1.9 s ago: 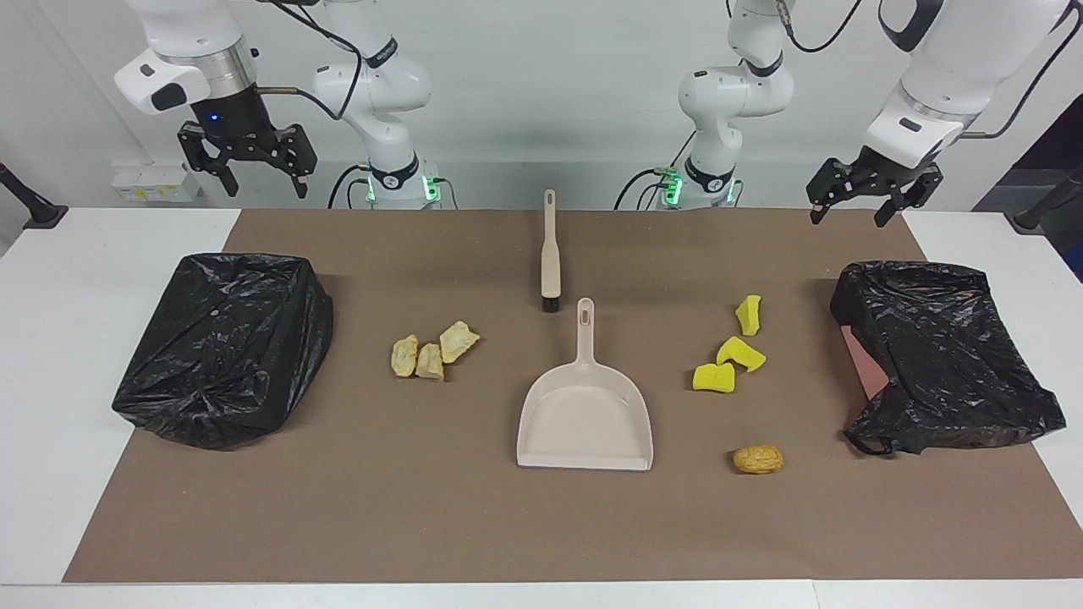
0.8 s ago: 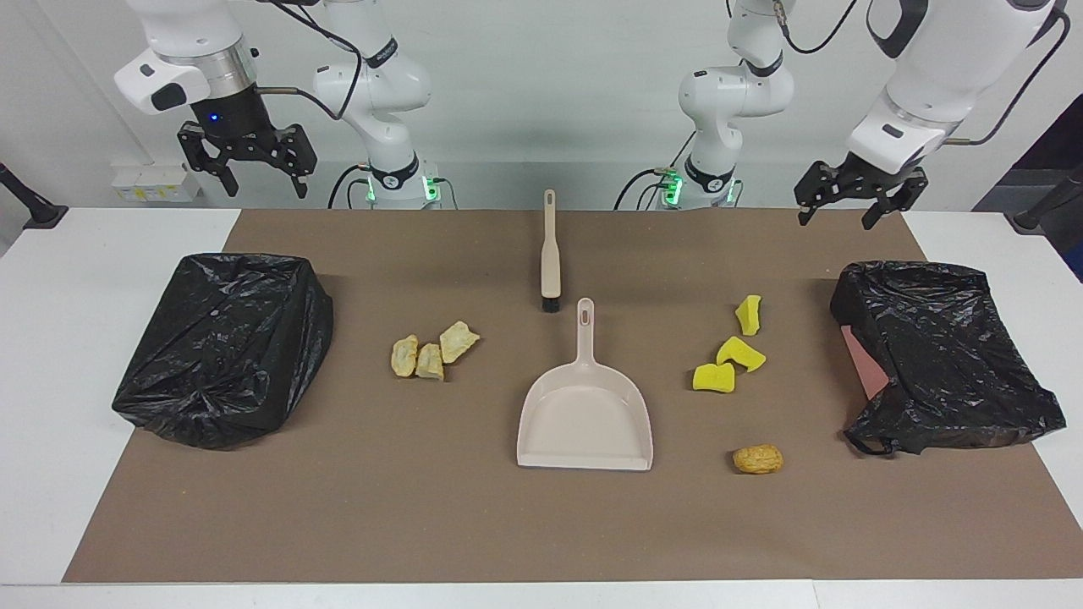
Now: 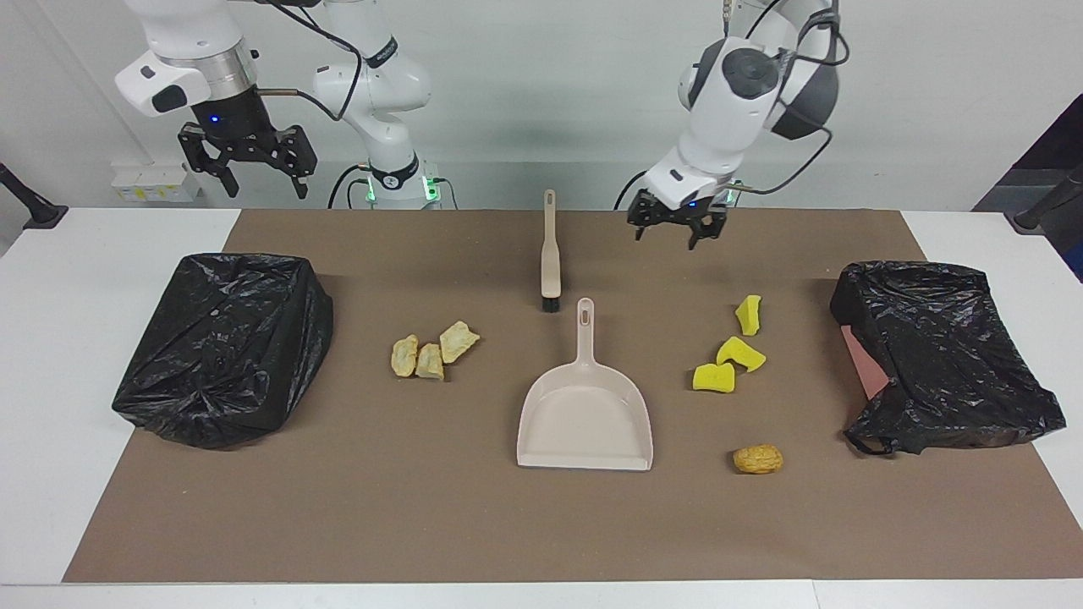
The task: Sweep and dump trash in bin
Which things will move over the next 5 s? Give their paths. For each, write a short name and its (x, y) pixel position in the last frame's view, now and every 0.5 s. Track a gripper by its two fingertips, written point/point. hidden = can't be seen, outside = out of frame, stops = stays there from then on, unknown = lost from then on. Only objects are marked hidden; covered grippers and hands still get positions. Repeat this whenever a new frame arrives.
beige hand brush: (550, 257) (550, 257) (550, 257) (563, 263) (597, 272) (655, 288) (744, 300) (796, 304) (769, 302) (733, 318) (754, 317)
yellow and green sponge piece: (748, 313) (748, 313) (748, 313) (748, 313) (748, 313) (748, 313) (748, 313) (748, 313) (746, 313) (723, 330) (719, 333)
angular yellow sponge piece: (739, 354) (739, 354) (739, 354) (739, 354) (739, 354) (739, 354) (739, 354) (739, 354) (739, 354) (711, 354) (710, 355)
blocky yellow sponge piece: (714, 377) (714, 377) (714, 377) (714, 377) (714, 377) (714, 377) (714, 377) (714, 377) (713, 377) (690, 377) (687, 378)
robot's left gripper: (642, 238)/(691, 246) (556, 235)/(598, 241) (525, 220)/(564, 226) (538, 227)/(554, 229) (577, 235)/(588, 235) (648, 259)/(659, 256) (723, 272)/(734, 266) (760, 274)/(771, 269) (741, 270)/(752, 267) (712, 283)/(724, 282) (732, 281)/(744, 280)
robot's right gripper: (237, 193)/(301, 195) (242, 197)/(306, 197) (247, 200)/(311, 199) (248, 201)/(311, 199) (250, 202)/(314, 200) (352, 227)/(412, 226) (489, 290)/(540, 288) (551, 315)/(597, 315) (558, 322)/(602, 322) (572, 328)/(588, 328) (541, 317)/(557, 312)

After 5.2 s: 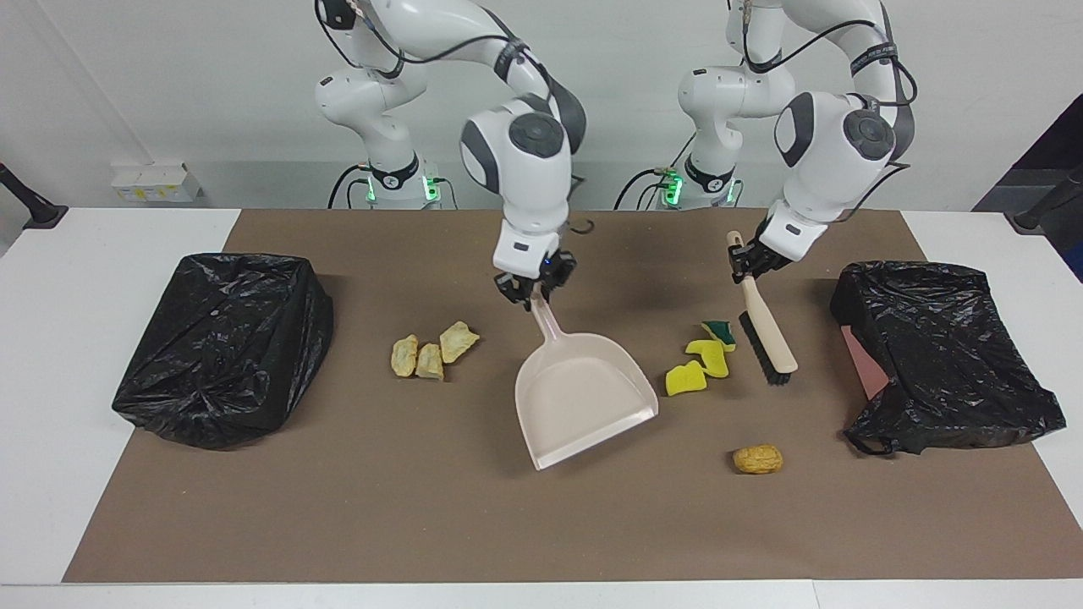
beige hand brush: (763, 316) (752, 320) (720, 332) (654, 322) (619, 311) (646, 315) (762, 373) (802, 422) (745, 404) (676, 361) (643, 344)
beige dustpan: (580, 389) (574, 337) (580, 328) (584, 334) stops
yellow and green sponge piece: (717, 335) (717, 334) (699, 330) (641, 319) (613, 311) stops
angular yellow sponge piece: (709, 355) (708, 355) (689, 351) (626, 334) (584, 320) stops
blocky yellow sponge piece: (685, 379) (685, 379) (674, 378) (628, 371) (579, 359) (579, 359) (579, 359) (579, 359) (579, 359) (579, 360) (566, 350)
golden brown nugget: (756, 458) (756, 458) (756, 458) (756, 458) (756, 458) (756, 458) (756, 458) (747, 455) (708, 431) (640, 382) (597, 362)
robot's left gripper: (739, 280)/(751, 278) (729, 285)/(740, 283) (708, 297)/(719, 297) (637, 282)/(649, 284) (618, 269)/(630, 272) (707, 301)/(720, 301) (790, 360)/(804, 361) (799, 389)/(814, 393) (755, 360)/(768, 365) (692, 318)/(703, 324) (643, 294)/(653, 299)
robot's right gripper: (509, 294)/(523, 287) (486, 281)/(493, 269) (505, 298)/(512, 287) stops

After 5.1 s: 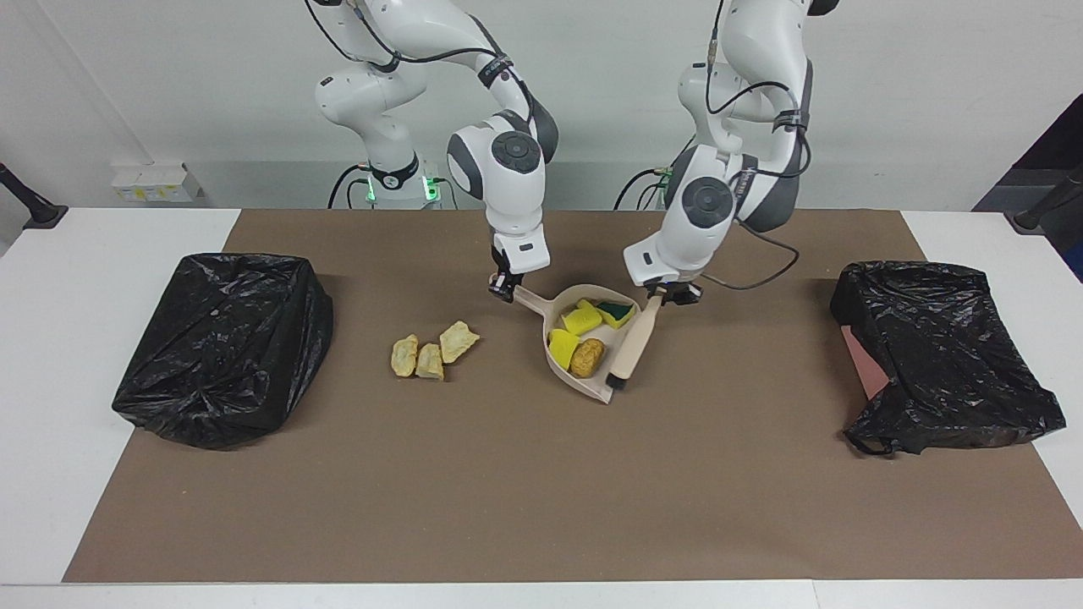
beige hand brush: (635, 340) (687, 333) (688, 322) (634, 289) (604, 275) (596, 269) stops
beige dustpan: (584, 337) (570, 339) (520, 334) (344, 313) (224, 285) (176, 273) (161, 266) (148, 261) (165, 248) (264, 237) (376, 294)
yellow and green sponge piece: (613, 313) (604, 316) (566, 313) (404, 294) (288, 270) (251, 265) (245, 266) stops
angular yellow sponge piece: (582, 316) (568, 319) (524, 314) (358, 294) (243, 269) (218, 267) (212, 266) (210, 272) (214, 286) stops
blocky yellow sponge piece: (562, 347) (545, 348) (491, 341) (312, 321) (196, 294) (180, 292) (178, 291) (184, 299) (201, 323) stops
golden brown nugget: (585, 357) (570, 360) (517, 357) (339, 338) (228, 312) (229, 320) (246, 317) (255, 313) stops
robot's left gripper: (650, 297)/(661, 302) (694, 290)/(707, 294) (666, 274)/(679, 275) (613, 247)/(624, 248) (587, 245)/(611, 244) (616, 269)/(657, 265) (687, 299)/(732, 297) (750, 282)/(801, 284) (792, 247)/(849, 249) (810, 260)/(867, 261) (811, 261)/(870, 265)
robot's right gripper: (508, 301)/(515, 290) (495, 298)/(503, 287) (403, 270)/(416, 260) (243, 249)/(259, 238) (104, 212)/(121, 203) (73, 203)/(88, 192) (49, 194)/(63, 182) (46, 195)/(57, 181) (52, 179)/(63, 164) (176, 151)/(192, 141) (323, 203)/(342, 198)

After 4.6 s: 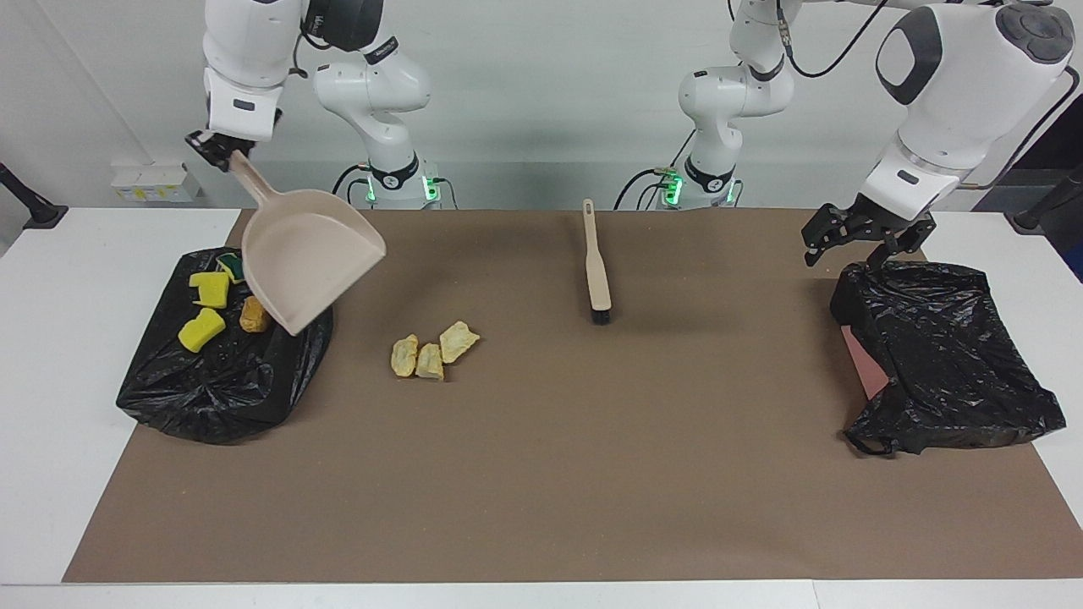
beige dustpan: (306, 250) (403, 310) (506, 377) (592, 421) (608, 432) stops
robot's left gripper: (812, 261)/(870, 264) (811, 261)/(870, 265) (811, 261)/(870, 264) (809, 259)/(867, 263) (805, 259)/(863, 263) (799, 267)/(857, 272) (761, 306)/(816, 310) (668, 330)/(719, 330) (620, 349)/(667, 347) (590, 350)/(635, 346) (586, 354)/(617, 351)
robot's right gripper: (219, 166)/(236, 157) (368, 224)/(386, 221) (496, 292)/(513, 292) (577, 335)/(593, 335) (590, 347)/(607, 346) (582, 335)/(625, 334) (574, 261)/(618, 257) (567, 233)/(606, 228) (566, 222)/(604, 217) (576, 229)/(594, 226) (576, 227)/(587, 226)

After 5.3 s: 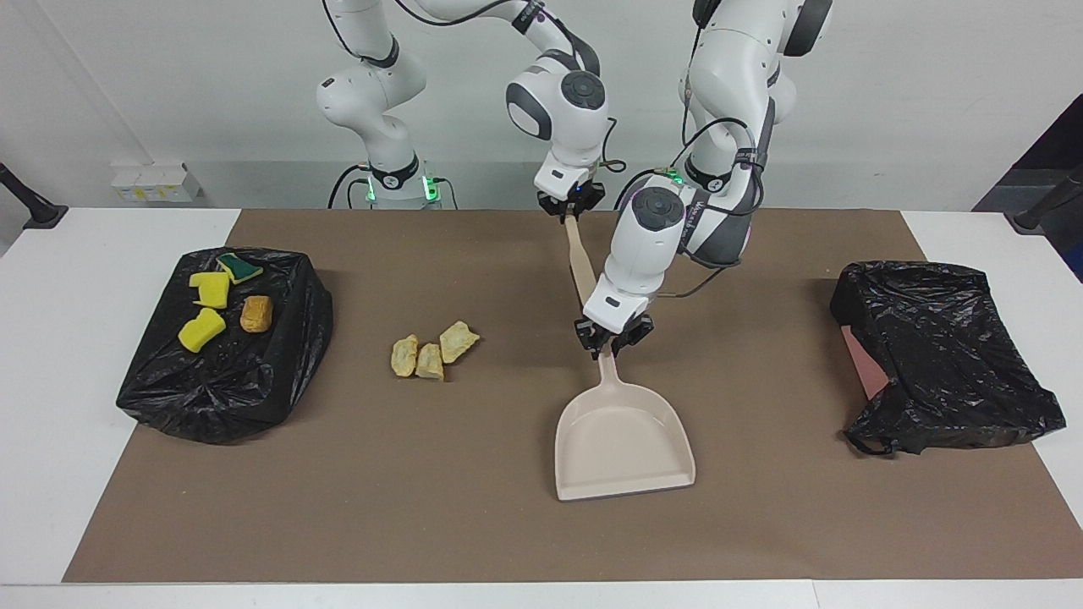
beige hand brush: (582, 267) (505, 273) (413, 305) (393, 313) (399, 320) (429, 318) (486, 309) (502, 301) (516, 306) (528, 321) (532, 303)
beige dustpan: (623, 433) (651, 431) (675, 420) (661, 400) (620, 346) (604, 336) (580, 332) (579, 334) (579, 335) (579, 335) (588, 337)
oblong pale yellow food scrap: (404, 355) (404, 355) (405, 355) (408, 355) (419, 353) (448, 349) (505, 335) (545, 329) (567, 326) (567, 326) (578, 326)
pale yellow food scrap: (430, 360) (430, 360) (430, 360) (431, 361) (440, 362) (469, 364) (519, 367) (527, 365) (538, 361) (550, 357) (581, 353)
pale yellow food scrap: (459, 342) (459, 342) (459, 342) (459, 342) (465, 341) (486, 335) (520, 323) (554, 313) (575, 308) (575, 308) (584, 310)
robot's left gripper: (596, 357)/(612, 356) (639, 348)/(656, 348) (701, 331)/(719, 339) (712, 326)/(722, 341) (687, 305)/(693, 320) (660, 298)/(666, 311) (646, 297)/(652, 310) (645, 300)/(651, 313) (645, 300)/(651, 313) (645, 300)/(651, 313) (654, 304)/(660, 317)
robot's right gripper: (558, 221)/(569, 219) (488, 224)/(501, 223) (395, 255)/(408, 256) (355, 268)/(369, 268) (397, 268)/(409, 268) (430, 268)/(442, 268) (500, 256)/(511, 254) (512, 237)/(524, 234) (470, 274)/(482, 271) (508, 265)/(520, 261) (508, 228)/(520, 227)

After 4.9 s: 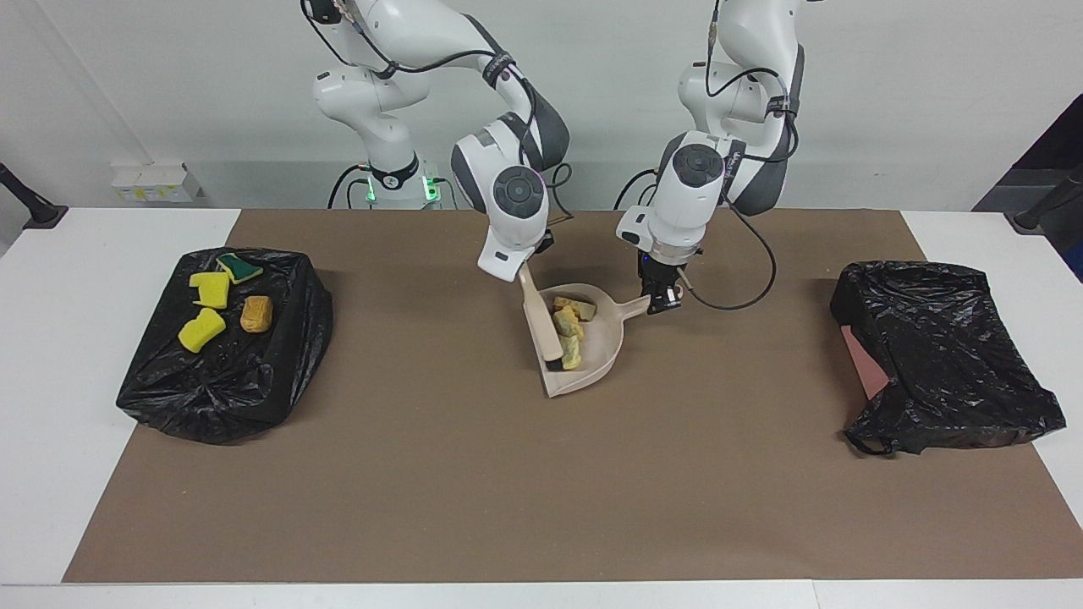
beige hand brush: (540, 316) (511, 271) (539, 266) (555, 260) stops
beige dustpan: (579, 335) (610, 343) (650, 342) (681, 333) (699, 327) (733, 316) (809, 302) (922, 292) (997, 302) (1014, 313) (1044, 296)
oblong pale yellow food scrap: (569, 323) (602, 331) (639, 328) (667, 320) (684, 315) (713, 302) (787, 290) (895, 284) (960, 298) (924, 330) (917, 337)
pale yellow food scrap: (569, 350) (612, 359) (649, 357) (678, 350) (697, 344) (732, 334) (811, 318) (926, 307) (998, 317) (943, 361) (932, 369)
pale yellow food scrap: (575, 308) (605, 315) (644, 310) (670, 302) (686, 297) (715, 284) (784, 272) (888, 266) (957, 278) (934, 304) (926, 316)
robot's left gripper: (648, 301)/(654, 314) (680, 309)/(686, 322) (724, 302)/(731, 317) (753, 298)/(761, 313) (795, 287)/(803, 303) (861, 270)/(871, 286) (936, 251)/(949, 266) (1017, 229)/(1035, 242) (1079, 225)/outside outside outside
robot's right gripper: (513, 240)/(525, 237) (509, 215)/(521, 215) (535, 219)/(546, 219) (551, 214)/(562, 215) (555, 220)/(566, 220) (544, 220)/(575, 219) (521, 246)/(563, 248) (436, 287)/(485, 292) (326, 301)/(380, 309) (249, 251)/(310, 258) (220, 180)/(284, 188)

